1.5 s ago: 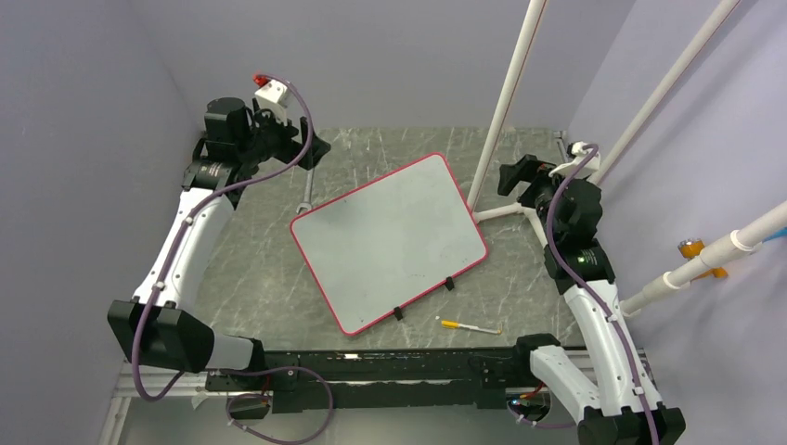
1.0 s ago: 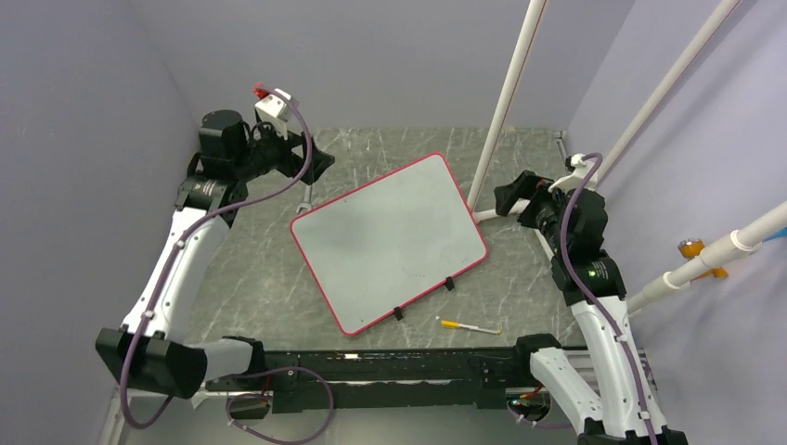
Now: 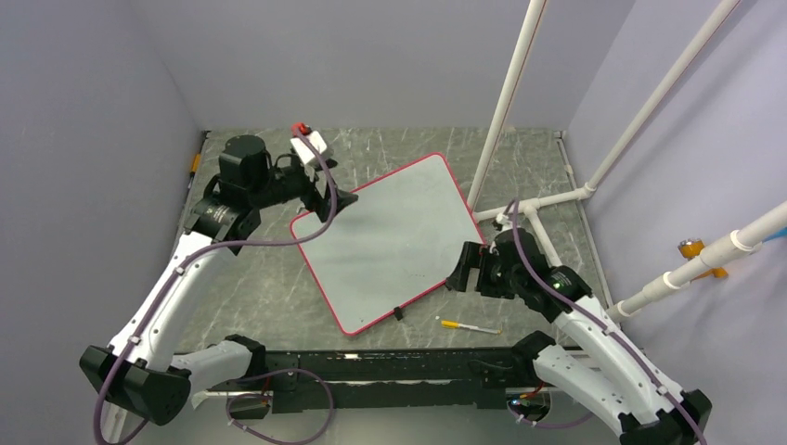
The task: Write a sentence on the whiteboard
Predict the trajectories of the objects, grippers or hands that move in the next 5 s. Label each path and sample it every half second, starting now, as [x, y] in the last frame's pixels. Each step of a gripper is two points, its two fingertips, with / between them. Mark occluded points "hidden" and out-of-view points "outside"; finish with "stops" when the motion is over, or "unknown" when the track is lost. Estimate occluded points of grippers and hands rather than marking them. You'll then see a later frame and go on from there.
white marker pen: [473, 328] [473, 328] [473, 328] [473, 328] [473, 328] [473, 328] [474, 314] [476, 295] [430, 250] [395, 234] [385, 227]
robot's left gripper: [338, 165]/[358, 197] [411, 237]/[410, 273] [438, 282]/[432, 314] [463, 305]/[456, 331] [462, 312]/[458, 332] [460, 321]/[459, 332] [463, 325]/[463, 325] [462, 298]/[462, 298] [407, 250]/[407, 250] [367, 235]/[367, 235] [368, 232]/[368, 232]
robot's right gripper: [449, 280]/[482, 286] [492, 208]/[530, 224] [498, 202]/[537, 215] [502, 202]/[542, 213] [501, 204]/[541, 214] [498, 206]/[538, 215] [497, 207]/[537, 216] [482, 195]/[519, 199] [437, 186]/[467, 182] [401, 205]/[420, 195] [390, 220]/[403, 210]

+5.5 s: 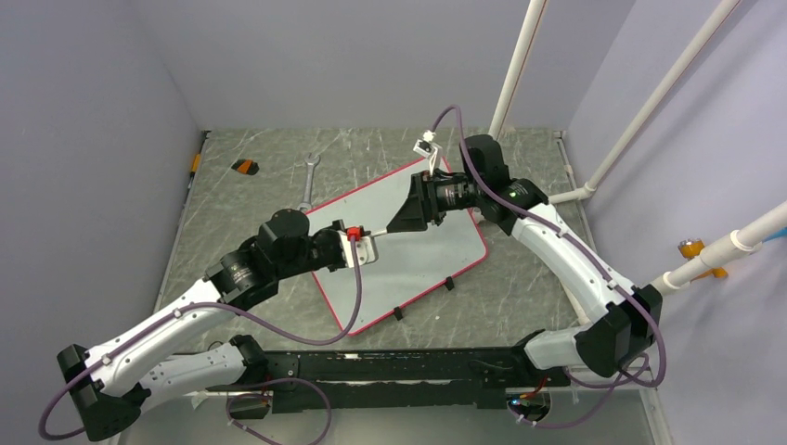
robot's left gripper: [371, 236]/[371, 236] [373, 239]/[373, 239] [371, 237]/[371, 238] [371, 236]/[371, 236] [369, 236]/[369, 236] [368, 236]/[368, 236] [366, 237]/[366, 237] [364, 240]/[364, 240] [363, 227]/[370, 249] [357, 218]/[367, 253] [364, 225]/[370, 254]
robot's right gripper: [387, 228]/[395, 223] [376, 237]/[383, 233] [374, 236]/[379, 233] [372, 234]/[377, 232] [371, 236]/[375, 233] [371, 235]/[374, 233] [368, 234]/[371, 233] [367, 237]/[368, 236] [366, 238]/[368, 237] [390, 233]/[391, 232] [390, 237]/[390, 236]

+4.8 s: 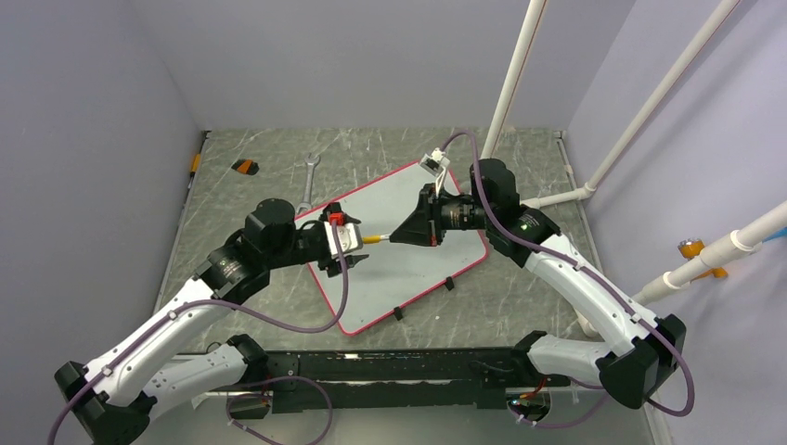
white marker pen: [400, 236] [400, 236] [402, 237] [412, 238] [416, 238] [420, 240] [422, 242] stops
yellow marker cap: [371, 240] [371, 240] [373, 241] [362, 229] hidden hidden hidden hidden [275, 264] stops
robot's left gripper: [361, 224]/[368, 255] [371, 242]/[372, 244] [371, 242]/[372, 245] [362, 231]/[363, 233] [304, 207]/[307, 208] [252, 227]/[255, 227] [268, 256]/[270, 255] [265, 268]/[270, 265] [261, 270]/[277, 259] [231, 219]/[266, 204] [270, 174]/[301, 181]
robot's right gripper: [391, 236]/[392, 235] [388, 237]/[389, 236] [390, 238]/[391, 236] [410, 238]/[411, 236] [414, 236]/[415, 234] [416, 240]/[417, 238] [420, 241]/[421, 240] stops

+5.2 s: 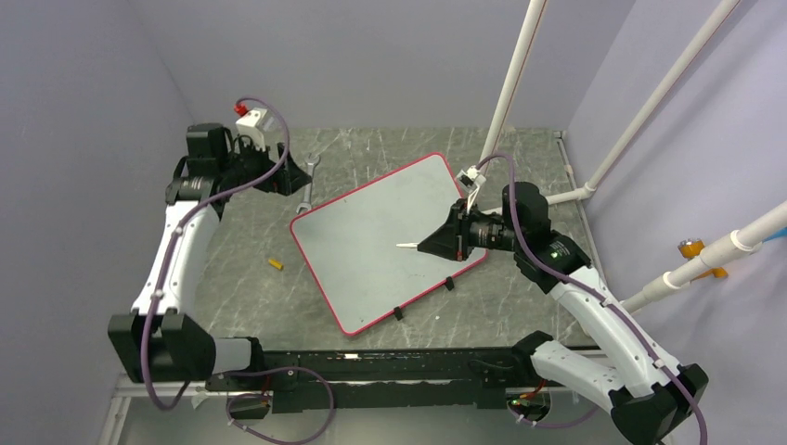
white marker pen: [424, 246] [421, 245] [419, 245] [418, 242] [420, 244] [421, 245] [416, 244] [397, 253] [374, 254] [355, 250] hidden
robot's left gripper: [285, 170]/[311, 178] [320, 166]/[331, 171] [342, 190]/[348, 193] [351, 203]/[355, 204] [359, 211]/[359, 211] stops
robot's right gripper: [419, 245]/[421, 244] [413, 244]/[415, 242] [412, 244]/[414, 243] [411, 241]/[412, 240] [412, 242]/[414, 241] [415, 243]/[416, 242] [412, 240]/[414, 239] [387, 255]/[390, 253] [364, 255]/[367, 253] [336, 245]/[339, 243] [327, 240]/[330, 239]

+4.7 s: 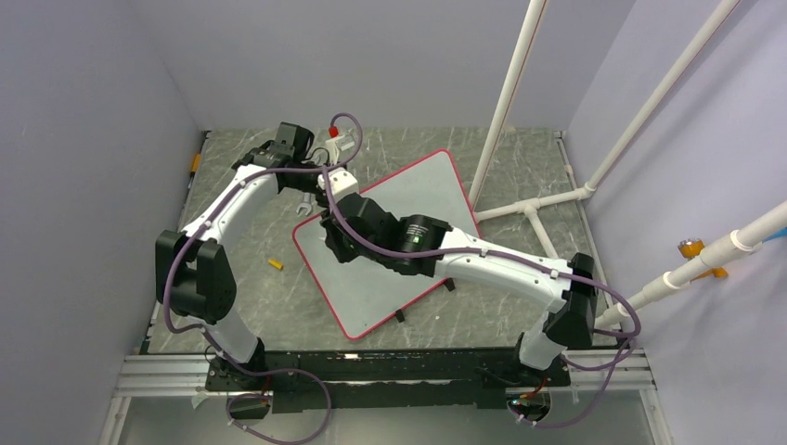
robot's right gripper: [328, 242]/[331, 240] [327, 240]/[330, 238] [329, 260]/[332, 258] [333, 279]/[336, 277] [333, 263]/[335, 261] [333, 247]/[336, 245] [326, 241]/[329, 239] [325, 242]/[328, 239] [326, 240]/[329, 238] [329, 248]/[333, 246] [333, 242]/[336, 240]

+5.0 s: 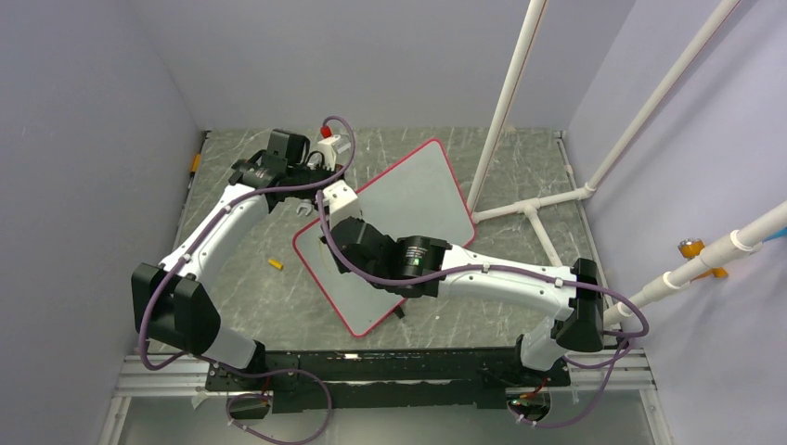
white marker pen: hidden hidden hidden hidden hidden hidden [370, 274] [387, 255] [390, 243] stops
robot's right gripper: [333, 241]/[336, 239] [342, 245]/[346, 243] [344, 256]/[347, 254] [331, 256]/[334, 254] [329, 254]/[332, 252] [340, 262]/[342, 260] [355, 270]/[358, 268] [382, 250]/[385, 249] [388, 237]/[391, 235] [380, 244]/[383, 241] [378, 242]/[380, 240]

